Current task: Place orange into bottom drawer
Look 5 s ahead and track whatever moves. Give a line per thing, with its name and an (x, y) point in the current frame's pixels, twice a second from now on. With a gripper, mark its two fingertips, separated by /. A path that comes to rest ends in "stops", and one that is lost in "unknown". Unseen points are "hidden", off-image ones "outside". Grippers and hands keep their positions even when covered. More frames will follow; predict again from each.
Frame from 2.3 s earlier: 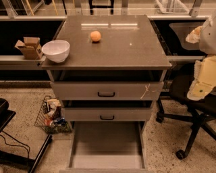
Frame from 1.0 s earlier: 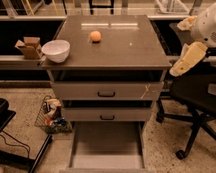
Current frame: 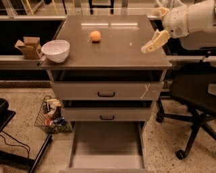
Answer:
robot gripper with yellow fingers: (143, 50)/(153, 13) (139, 49)/(149, 13) (127, 45)/(138, 15) (116, 43)/(128, 18) (104, 41)/(118, 21) (94, 41)/(107, 24) (90, 41)/(100, 28) (88, 41)/(96, 32) (88, 41)/(94, 33) stops

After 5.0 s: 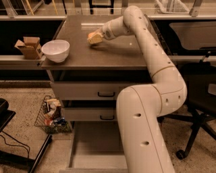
orange: (93, 38) (109, 34) (125, 31) (138, 37) (144, 60) (151, 83) (150, 99) (144, 111) (138, 124) (139, 129) (138, 132)
robot gripper with yellow fingers: (89, 41)/(94, 33) (104, 39)/(109, 30) (120, 36)/(124, 27) (133, 42)/(137, 32) (139, 65)/(143, 55) (146, 89)/(150, 78) (145, 104)/(149, 93) (139, 116)/(143, 106) (133, 128)/(137, 118) (134, 132)/(138, 124) (133, 134)/(138, 127)

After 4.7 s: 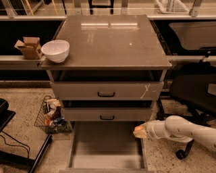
orange: (139, 131) (136, 132) (128, 136) (120, 141) (114, 145) (106, 150) (101, 154) (98, 156) (97, 156) stops
robot gripper with yellow fingers: (134, 133)/(139, 126) (132, 135)/(136, 128) (124, 139)/(128, 132) (116, 144)/(120, 137) (110, 148)/(114, 141) (102, 153)/(107, 146) (97, 157)/(102, 150) (94, 159)/(99, 152) (93, 159)/(98, 152) (93, 160)/(98, 151) (91, 163)/(99, 150)

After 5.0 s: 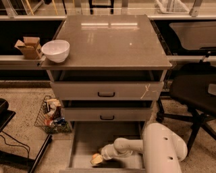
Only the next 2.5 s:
robot gripper with yellow fingers: (91, 163)/(99, 150) (91, 165)/(102, 147) (93, 167)/(103, 146) (97, 168)/(105, 145) (105, 170)/(110, 145) (111, 171)/(117, 142)

